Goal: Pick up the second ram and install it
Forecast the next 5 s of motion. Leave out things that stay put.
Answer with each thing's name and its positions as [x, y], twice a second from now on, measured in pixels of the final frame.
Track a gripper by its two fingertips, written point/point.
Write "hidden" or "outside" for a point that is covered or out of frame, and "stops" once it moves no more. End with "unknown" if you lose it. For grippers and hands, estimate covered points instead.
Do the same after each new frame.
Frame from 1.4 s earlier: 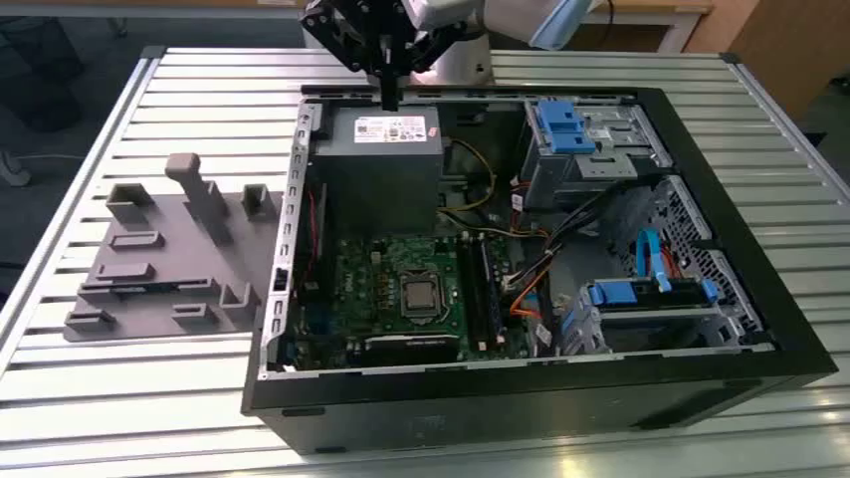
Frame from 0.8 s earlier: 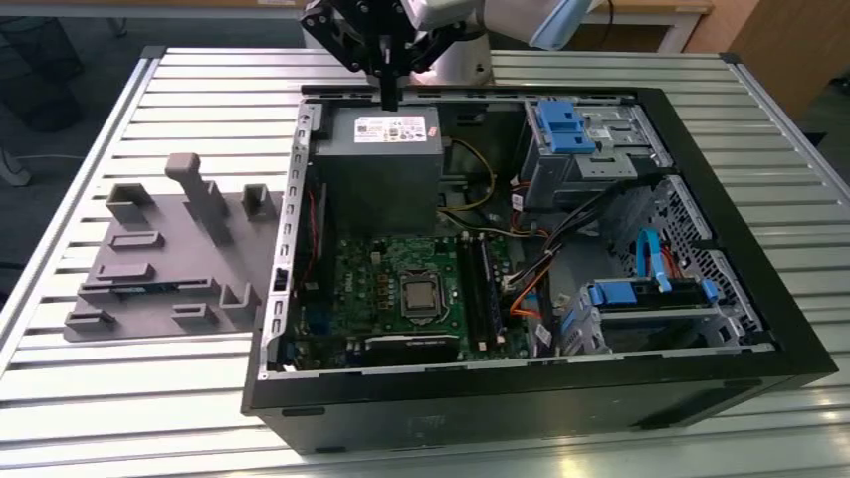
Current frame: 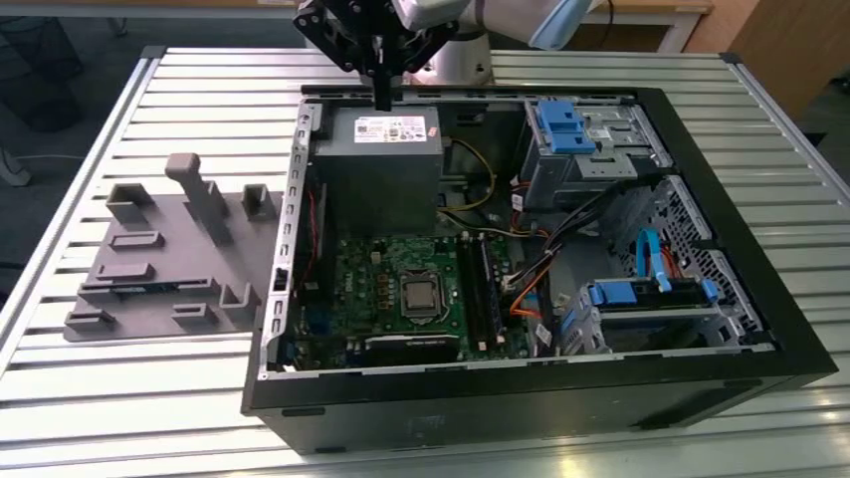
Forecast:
gripper: [386, 115]/[385, 115] [383, 115]/[383, 115] [381, 115]/[380, 115] [379, 115]/[378, 115] [378, 115]/[378, 115] [377, 115]/[377, 115] [375, 115]/[374, 115] [372, 115]/[372, 115] stops

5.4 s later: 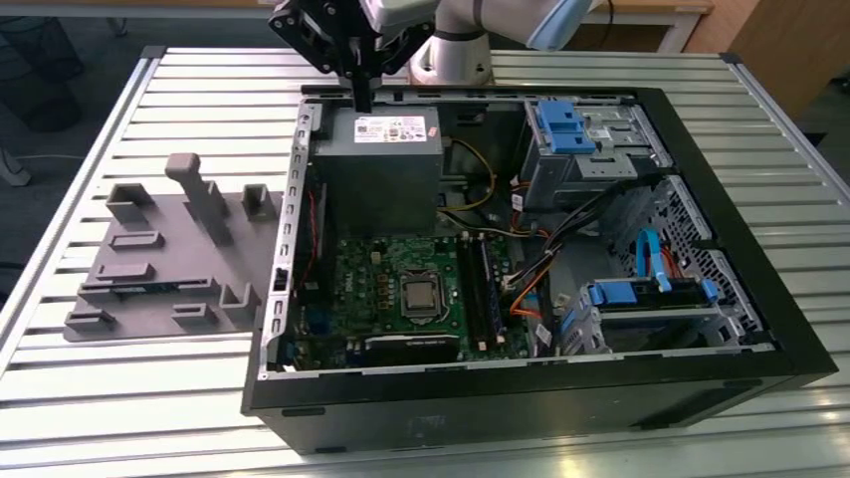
gripper: [366, 116]/[366, 116] [365, 116]/[365, 116] [364, 117]/[364, 117] [363, 117]/[362, 117] [360, 117]/[360, 117] [358, 117]/[357, 117] [355, 118]/[355, 118] [352, 118]/[351, 118] [349, 118]/[348, 118] stops

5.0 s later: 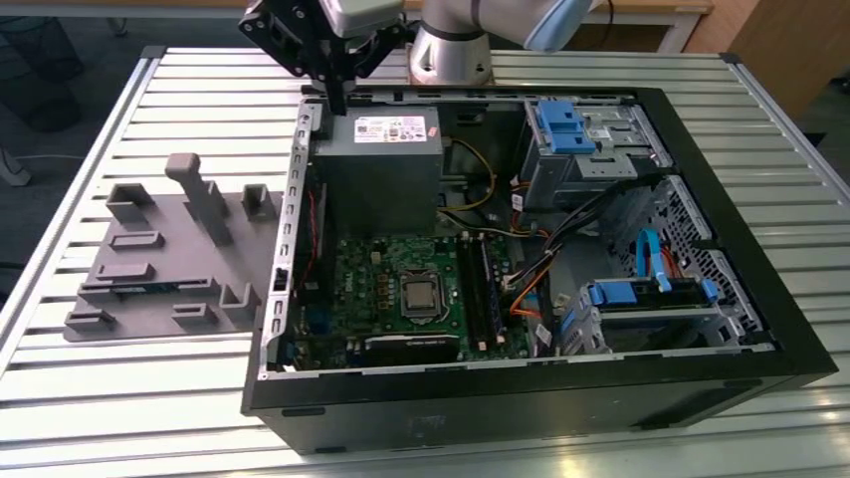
gripper: [343, 119]/[342, 119] [339, 119]/[339, 119] [336, 119]/[335, 119] [333, 119]/[332, 119] [330, 119]/[330, 119] [328, 119]/[328, 119] [326, 119]/[325, 119] [323, 119]/[323, 119] [321, 119]/[320, 119] stops

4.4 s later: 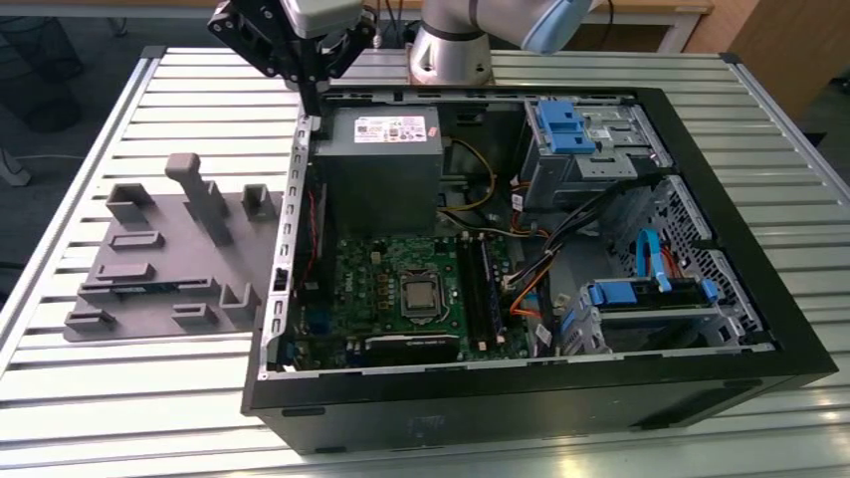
gripper: [319, 119]/[318, 119] [316, 119]/[315, 119] [313, 119]/[312, 119] [310, 119]/[309, 119] [307, 119]/[306, 119] [303, 119]/[303, 119] [300, 119]/[299, 119] [297, 120]/[296, 120] [293, 120]/[293, 120] stops

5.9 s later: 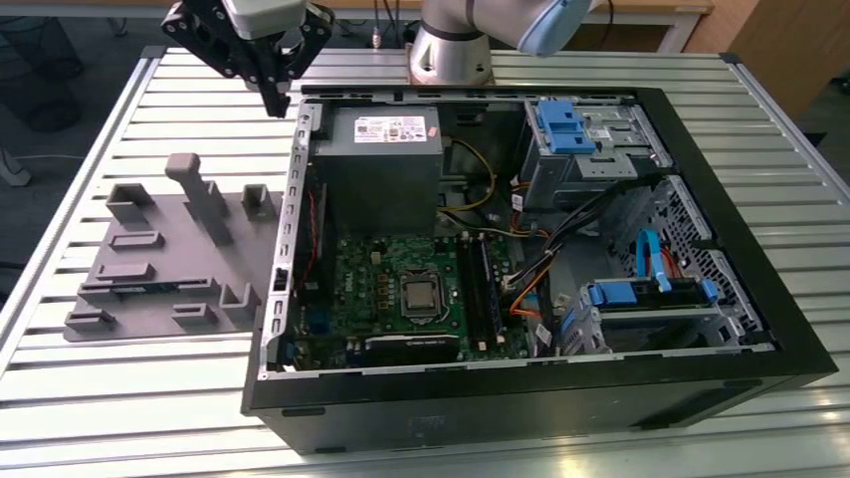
gripper: [282, 120]/[281, 120] [279, 120]/[278, 120] [275, 120]/[275, 120] [272, 121]/[272, 121] [270, 121]/[269, 121] [266, 121]/[266, 121] [263, 121]/[262, 121] [260, 122]/[259, 122] [256, 122]/[256, 122] stops

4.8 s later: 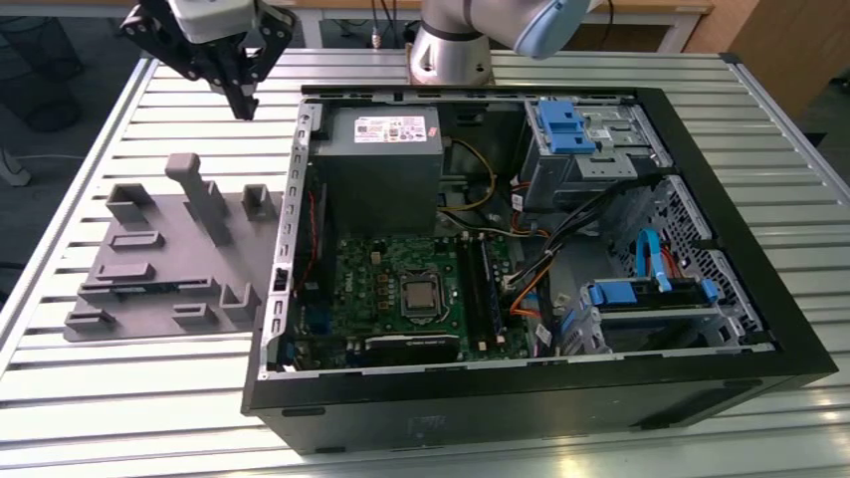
gripper: [251, 122]/[250, 122] [248, 122]/[247, 122] [244, 122]/[244, 122] [241, 123]/[240, 123] [237, 123]/[237, 123] [234, 123]/[233, 123] [230, 123]/[229, 123] [227, 123]/[226, 123] [223, 124]/[222, 124] [219, 124]/[218, 124] [215, 124]/[214, 124]

